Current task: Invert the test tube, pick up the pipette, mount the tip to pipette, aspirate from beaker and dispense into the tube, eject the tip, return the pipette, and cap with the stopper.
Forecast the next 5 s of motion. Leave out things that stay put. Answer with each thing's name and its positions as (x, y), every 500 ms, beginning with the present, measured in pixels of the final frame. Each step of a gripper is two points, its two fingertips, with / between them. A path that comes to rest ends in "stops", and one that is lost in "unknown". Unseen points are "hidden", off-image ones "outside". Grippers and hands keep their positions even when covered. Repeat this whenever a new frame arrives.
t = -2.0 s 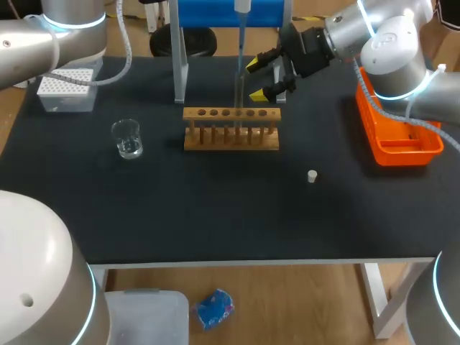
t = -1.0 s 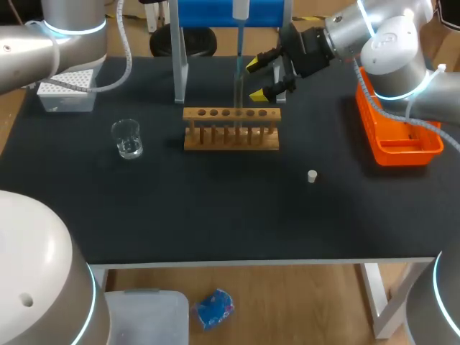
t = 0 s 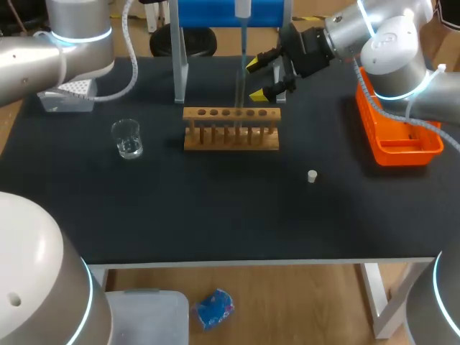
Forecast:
white pipette with blue tip: (243, 5) (238, 6) (238, 8) (238, 10) (239, 13) (239, 16) (239, 20) (240, 24) (240, 26) stops
robot's left gripper: outside outside outside outside outside outside outside/(247, 1) outside/(247, 4) (247, 1)/(248, 7) stops

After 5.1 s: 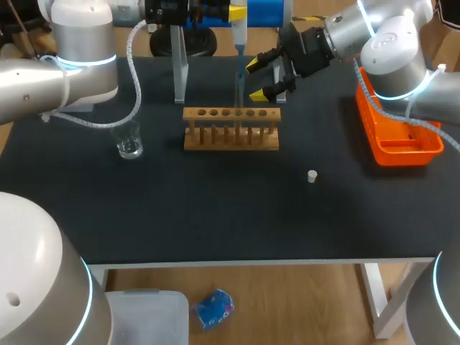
robot's right gripper: (249, 98)/(245, 73) (249, 95)/(245, 70) (271, 68)/(267, 39) (293, 32)/(287, 1) (294, 25)/outside outside outside outside outside outside outside

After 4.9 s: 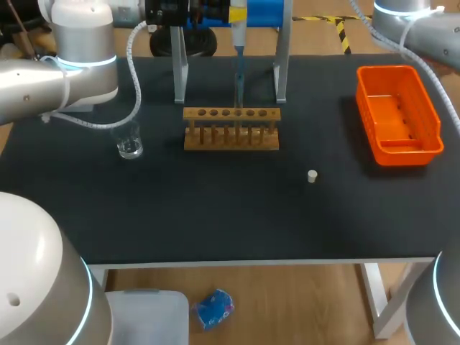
robot's right gripper: outside outside outside outside outside outside outside (309, 23)/outside (314, 53)/(301, 29) (314, 54)/(302, 29) (312, 79)/(302, 53)

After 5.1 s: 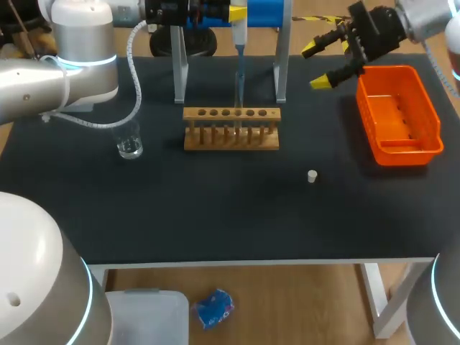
white pipette with blue tip: (239, 29) (239, 29) (239, 29) (239, 29) (239, 28) (239, 27) (240, 24) (240, 18) (241, 12) (244, 4) (251, 1)
robot's left gripper: (247, 4)/(247, 9) (247, 4)/(247, 9) (247, 4)/(247, 9) (247, 4)/(247, 9) (247, 4)/(247, 9) (247, 2)/(247, 8) outside/(248, 5) outside outside outside outside
robot's right gripper: (308, 85)/(300, 59) (290, 97)/(283, 71) (287, 97)/(279, 71) (284, 98)/(277, 72) stops

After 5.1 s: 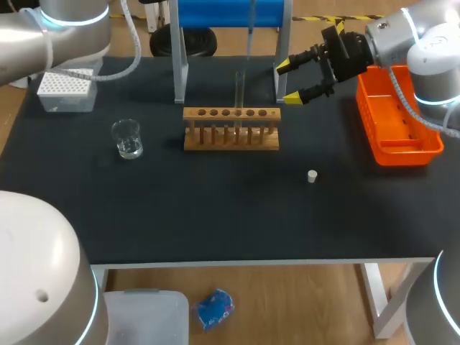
white pipette with blue tip: (253, 0) (262, 12) (261, 37) (254, 60) (252, 66) (248, 91) (253, 98) (256, 100) stops
robot's left gripper: outside outside (275, 9)/(275, 18) (265, 34)/(266, 43) (263, 42)/(264, 51) (257, 67)/(259, 77) (263, 80)/(265, 89) (265, 81)/(267, 90) stops
robot's right gripper: (281, 100)/(275, 75) (281, 99)/(275, 74) (295, 102)/(283, 72) (302, 120)/(290, 89) (301, 127)/(289, 97) (291, 120)/(281, 90) (274, 115)/(263, 86) (261, 117)/(250, 89) (253, 122)/(244, 92) (250, 112)/(245, 97) (248, 107)/(245, 99)

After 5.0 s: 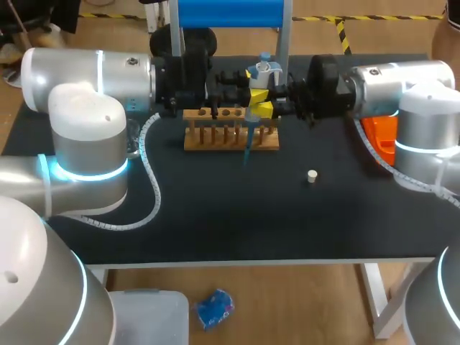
white pipette with blue tip: (256, 102) (256, 103) (270, 102) (308, 92) (355, 78) (411, 67) (443, 68) (438, 63) stops
robot's left gripper: (265, 82)/(268, 91) (264, 78)/(268, 90) (245, 61)/(258, 92) (241, 63)/(255, 92) (241, 63)/(256, 92) (241, 63)/(256, 92) (241, 63)/(256, 92) (241, 63)/(256, 92) (241, 62)/(255, 91) (259, 37)/(275, 64) (314, 8)/(327, 34)
robot's right gripper: (248, 107)/(245, 99) (248, 107)/(245, 99) (256, 107)/(254, 99) (296, 95)/(294, 87) (343, 80)/(341, 73) (403, 67)/(402, 59) (436, 64)/(436, 57) (432, 60)/(432, 53) stops

